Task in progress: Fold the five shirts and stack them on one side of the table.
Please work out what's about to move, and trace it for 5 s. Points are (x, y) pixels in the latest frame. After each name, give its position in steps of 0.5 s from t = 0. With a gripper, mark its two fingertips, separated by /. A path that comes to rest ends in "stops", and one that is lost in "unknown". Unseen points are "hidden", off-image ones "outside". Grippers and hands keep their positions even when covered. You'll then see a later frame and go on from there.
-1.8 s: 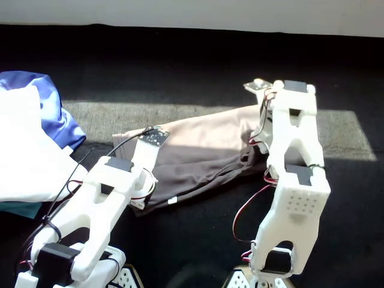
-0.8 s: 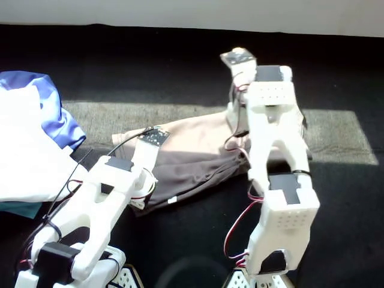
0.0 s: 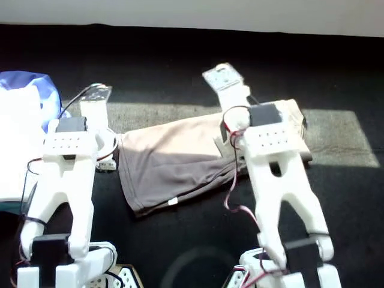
brown shirt: (207, 154) (207, 154) (210, 153) (189, 150) (189, 148) (227, 146) (227, 145) (229, 144) (232, 144) stops
left gripper: (111, 168)/(99, 167) (132, 179)/(109, 173) (138, 176)/(130, 173) (106, 159)/(100, 158) (125, 155)/(120, 153) (203, 138)/(199, 135) (232, 154)/(227, 150) (236, 157)/(225, 150) (250, 146)/(229, 132) (233, 141)/(218, 131) (216, 137)/(207, 131)
right gripper: (230, 155)/(255, 147) (303, 133)/(353, 115) (321, 142)/(364, 136) (319, 179)/(339, 183) (301, 206)/(309, 209) stops

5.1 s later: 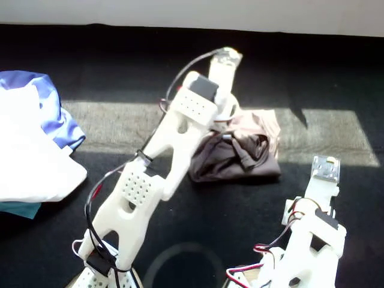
left gripper: (213, 136)/(205, 131) (237, 142)/(226, 135) (251, 147)/(239, 138) (239, 141)/(222, 132) (241, 127)/(220, 119) (250, 122)/(226, 114) (259, 117)/(232, 108) (258, 126)/(236, 118) (251, 143)/(238, 136) (261, 132)/(246, 125) (278, 118)/(255, 108)

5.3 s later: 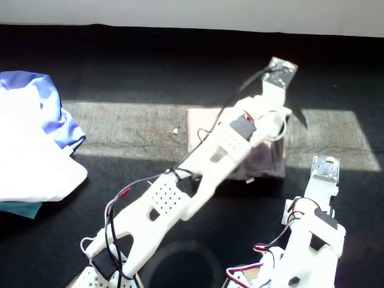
brown shirt: (235, 143) (235, 143) (235, 143) (235, 143) (235, 143) (235, 143) (235, 143) (235, 143) (235, 143) (240, 141) (265, 130)
left gripper: (278, 130)/(257, 119) (283, 114)/(259, 103) (280, 126)/(257, 114) (258, 133)/(238, 122) (228, 124)/(210, 116) (217, 120)/(199, 113) (206, 116)/(188, 110) (193, 102)/(174, 97) (166, 114)/(150, 109) (129, 166)/(119, 164) (129, 170)/(121, 168)
right gripper: (301, 206)/(309, 209) (301, 206)/(309, 209) (301, 206)/(309, 209) (308, 201)/(318, 205) (321, 194)/(332, 198) (310, 175)/(330, 175) (300, 157)/(328, 152) (296, 134)/(330, 128) (284, 135)/(321, 126) (270, 139)/(295, 136) (290, 129)/(309, 129)

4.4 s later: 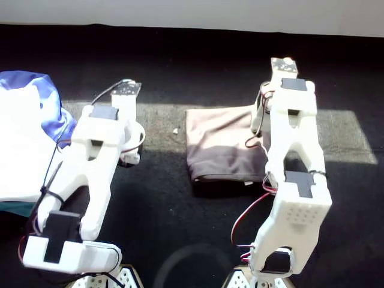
brown shirt: (235, 143) (260, 132) (285, 121) (310, 110) (321, 111) (323, 111) stops
white printed shirt: (31, 152) (31, 152) (31, 152) (31, 152) (31, 152) (31, 152) (31, 152) (31, 152) (32, 151) (33, 145) (35, 138)
left gripper: (129, 166)/(119, 163) (129, 170)/(121, 168) (129, 174)/(122, 172) (130, 178)/(124, 176) (130, 178)/(124, 176) (130, 178)/(124, 176) (123, 173)/(115, 172) (93, 157)/(73, 159) (81, 166)/(58, 170) (87, 152)/(70, 155) (93, 139)/(82, 140)
right gripper: (266, 140)/(292, 138) (286, 131)/(306, 130) (307, 122)/(319, 122) (327, 112)/(333, 115) (334, 120)/(342, 122) (340, 112)/(357, 114) (357, 92)/(379, 97) (366, 91)/(383, 101) (370, 99)/(380, 112) (343, 116)/(365, 120) (316, 133)/(350, 127)

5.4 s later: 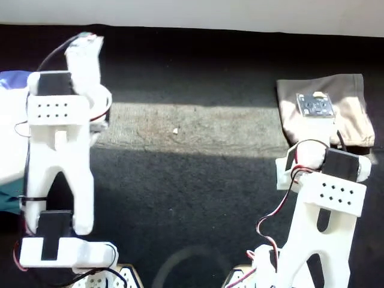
white printed shirt: (36, 133) (62, 145) (89, 157) (108, 169) (102, 176) (102, 176) (105, 173) (131, 145) (174, 115) (198, 126) (213, 140)
left gripper: (98, 128)/(92, 128) (84, 130)/(77, 130) (69, 132)/(63, 133) (49, 139)/(43, 141) (16, 161)/(9, 163) (15, 162)/(8, 164) (20, 158)/(13, 161) (53, 124)/(46, 124) (99, 93)/(94, 90) (123, 122)/(118, 120) (138, 152)/(133, 149)
right gripper: (294, 146)/(338, 133) (281, 147)/(320, 132) (267, 147)/(302, 132) (242, 147)/(271, 128) (176, 150)/(198, 113) (152, 159)/(167, 128) (162, 137)/(169, 133) (213, 82)/(220, 79) (276, 48)/(283, 47) (293, 63)/(300, 63) (297, 92)/(304, 93)

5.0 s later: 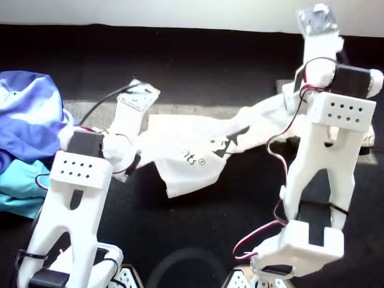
white printed shirt: (213, 140) (213, 149) (213, 158) (212, 161) (212, 162) (212, 164) (213, 165) (214, 166) (218, 150) (220, 144) (220, 144)
left gripper: (138, 152)/(133, 149) (141, 171)/(136, 169) (143, 191)/(138, 188) (137, 191)/(132, 188) (129, 187)/(123, 185) (123, 185)/(117, 183) (122, 187)/(116, 185) (121, 189)/(115, 187) stops
right gripper: (297, 92)/(304, 93) (287, 132)/(298, 129) (277, 171)/(292, 165) (273, 184)/(293, 169) (272, 190)/(296, 165) (268, 188)/(293, 161) (260, 177)/(279, 159) (252, 165)/(265, 158) (245, 129)/(255, 127) (249, 125)/(270, 120) (255, 141)/(280, 135)

